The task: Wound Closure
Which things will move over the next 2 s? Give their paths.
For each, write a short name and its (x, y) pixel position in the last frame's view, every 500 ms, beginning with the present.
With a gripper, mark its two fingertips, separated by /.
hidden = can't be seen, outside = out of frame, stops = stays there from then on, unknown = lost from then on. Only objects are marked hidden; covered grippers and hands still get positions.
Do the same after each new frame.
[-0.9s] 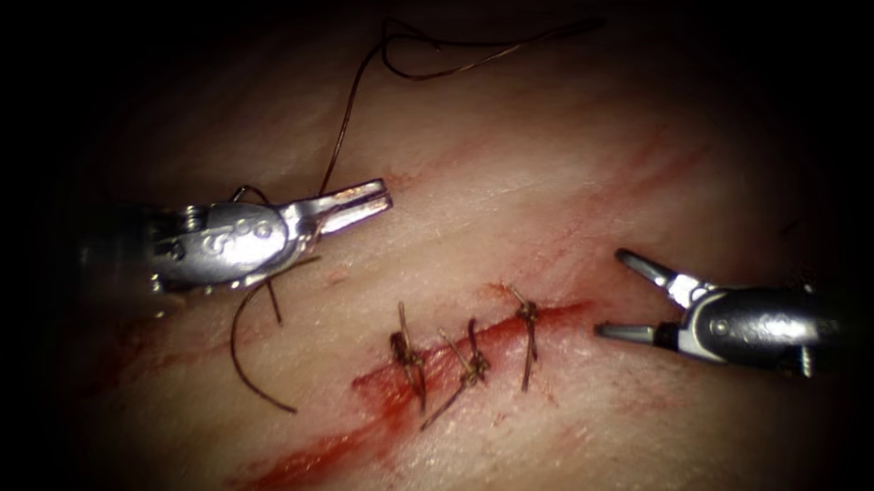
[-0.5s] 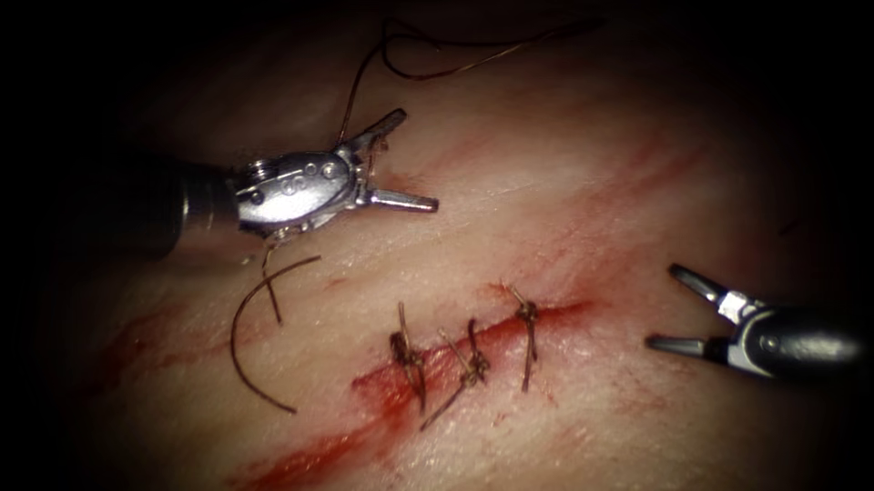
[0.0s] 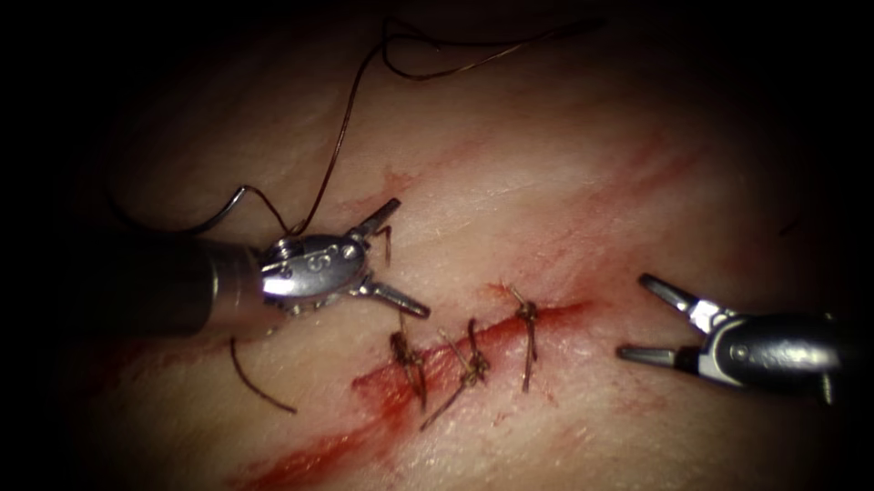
curved needle with brown suture thread: (355, 112) (343, 166) (378, 286) (370, 296) (370, 296)
short brown thread scrap: (377, 236) (339, 278) (356, 276) stops
curved brown thread scrap: (259, 331) (253, 327) (272, 276) (269, 265) (269, 265)
left gripper: (397, 202)/(427, 312) (336, 245)/(359, 341) (289, 195)/(318, 322) (251, 307)/(257, 439) (285, 157)/(309, 310)
right gripper: (640, 278)/(617, 353) (638, 288)/(613, 361) (627, 271)/(599, 351) (623, 236)/(591, 323) (612, 261)/(609, 352)

